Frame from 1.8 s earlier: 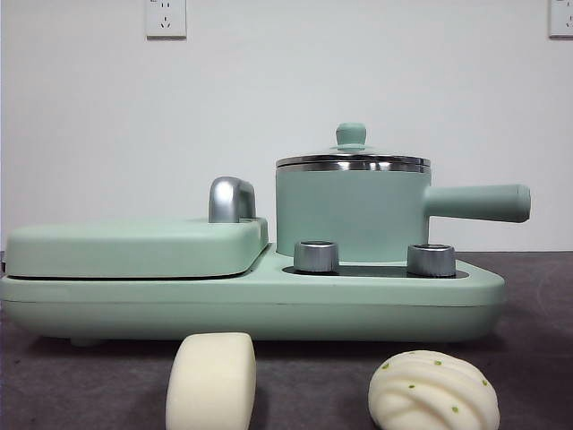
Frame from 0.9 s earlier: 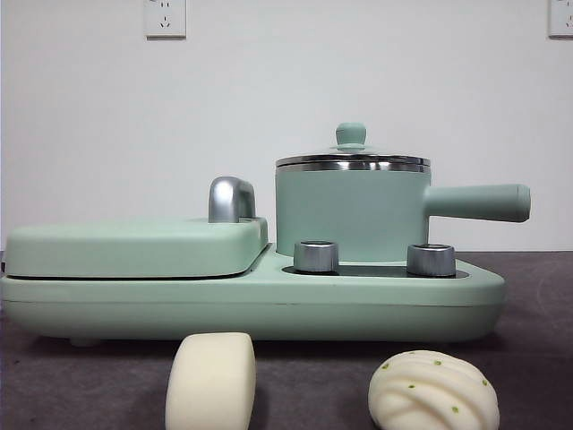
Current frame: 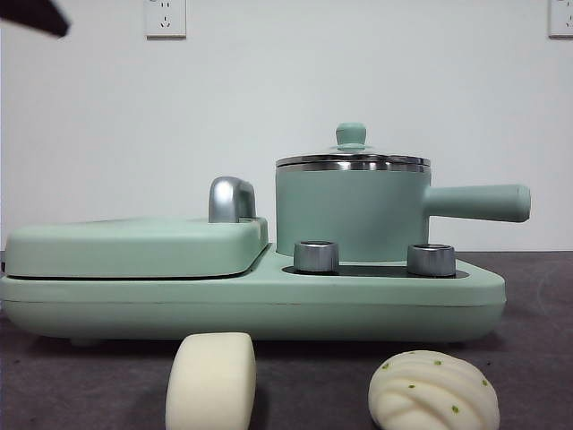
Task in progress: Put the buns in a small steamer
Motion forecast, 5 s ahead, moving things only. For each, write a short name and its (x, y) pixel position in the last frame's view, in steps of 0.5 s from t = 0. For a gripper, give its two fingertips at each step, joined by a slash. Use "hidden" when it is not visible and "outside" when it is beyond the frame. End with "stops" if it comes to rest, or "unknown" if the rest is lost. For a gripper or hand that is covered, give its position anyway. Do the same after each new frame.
glass lid with green knob: (353, 155) (353, 155) (353, 155) (353, 155) (353, 155) (353, 155) (353, 155) (352, 154) (351, 153) (329, 104) (277, 38)
left gripper: (66, 31)/(81, 0) outside (90, 21)/(112, 0) (109, 27)/(137, 0) (182, 38)/(225, 0) (260, 87)/(316, 42) (308, 127)/(365, 95) (333, 144)/(377, 132) (338, 143)/(370, 139) (317, 87)/(349, 84) (295, 29)/(328, 27)

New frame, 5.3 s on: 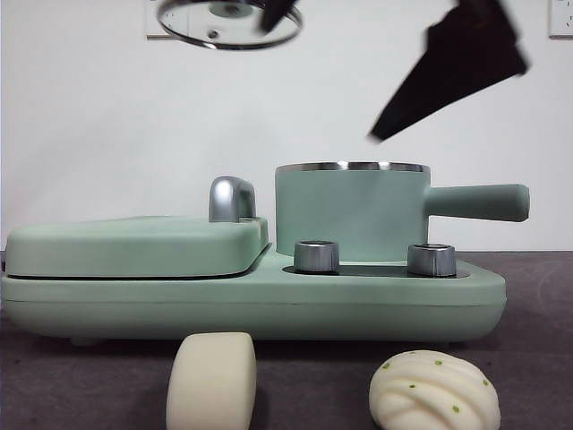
glass lid with green knob: (230, 16) (182, 3) (179, 7) stops
plain white bun: (211, 385) (211, 385) (215, 385) (203, 351) (211, 219) (276, 116) (342, 125) (343, 142) hidden hidden hidden
right gripper: (263, 31)/(373, 138) (160, 284)/(311, 315) (169, 357)/(274, 367) (178, 326)/(238, 332) (191, 190)/(242, 200) (257, 97)/(301, 103) (328, 115)/(361, 113) (331, 151)/(359, 151) (332, 191)/(356, 191) (318, 191)/(367, 205) (302, 143)/(357, 163)

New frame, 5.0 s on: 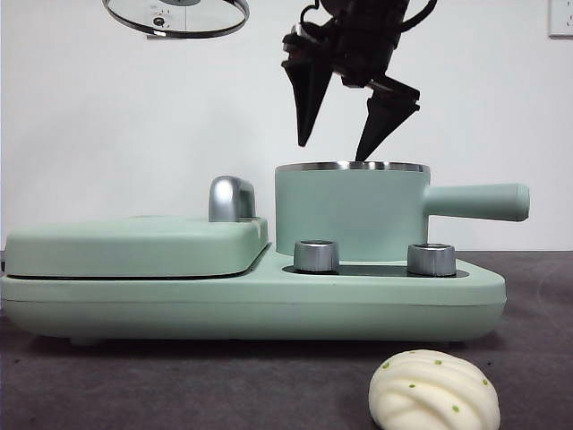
swirled bun with green flecks: (434, 396) (434, 396) (434, 396) (434, 396) (434, 396) (428, 397) (420, 341) (386, 94) (382, 108) hidden hidden
right gripper: (302, 146)/(356, 167) (321, 59)/(382, 87) (431, 34)/(504, 81) (450, 255)/(527, 279) (404, 381)/(486, 351) (404, 420)/(465, 386) (402, 343)/(455, 314) (371, 92)/(413, 84) (373, 127)/(403, 121) (378, 183)/(403, 179) (370, 193)/(401, 191)

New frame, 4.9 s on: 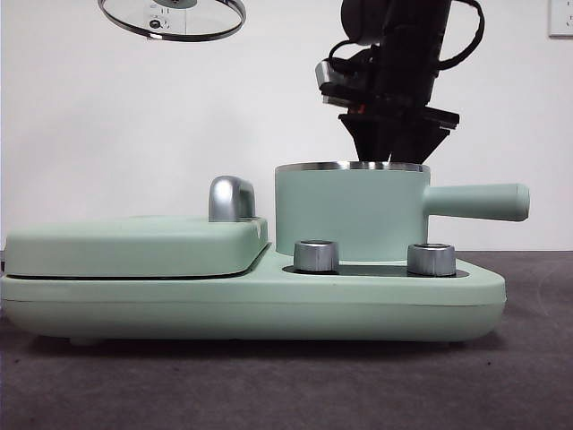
glass lid with green knob: (172, 11) (172, 11) (172, 11) (172, 11) (190, 10) (242, 16) (300, 54) (338, 96) (356, 123) (358, 142) (356, 149)
left gripper: outside outside outside outside outside outside (307, 46)/(340, 43) (325, 76)/(360, 74) (343, 105)/(378, 103) (345, 126)/(380, 125) (341, 135)/(377, 134)
right gripper: (376, 193)/(399, 189) (356, 193)/(404, 196) (345, 144)/(400, 152) (385, 47)/(443, 65) outside outside outside outside outside outside outside

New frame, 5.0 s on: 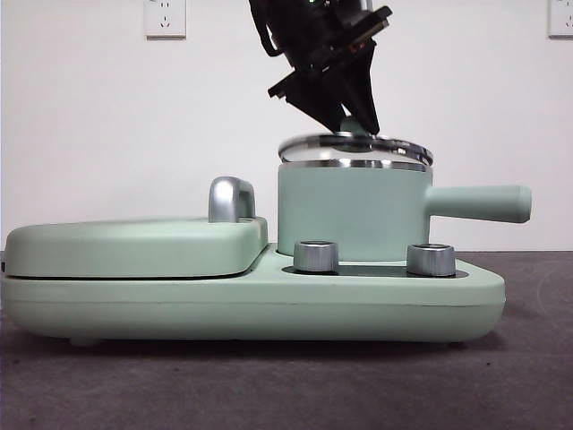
left gripper: (341, 135)/(377, 134) (338, 142)/(379, 140) (316, 105)/(370, 89) (285, 38)/(345, 0) outside outside outside outside outside outside outside

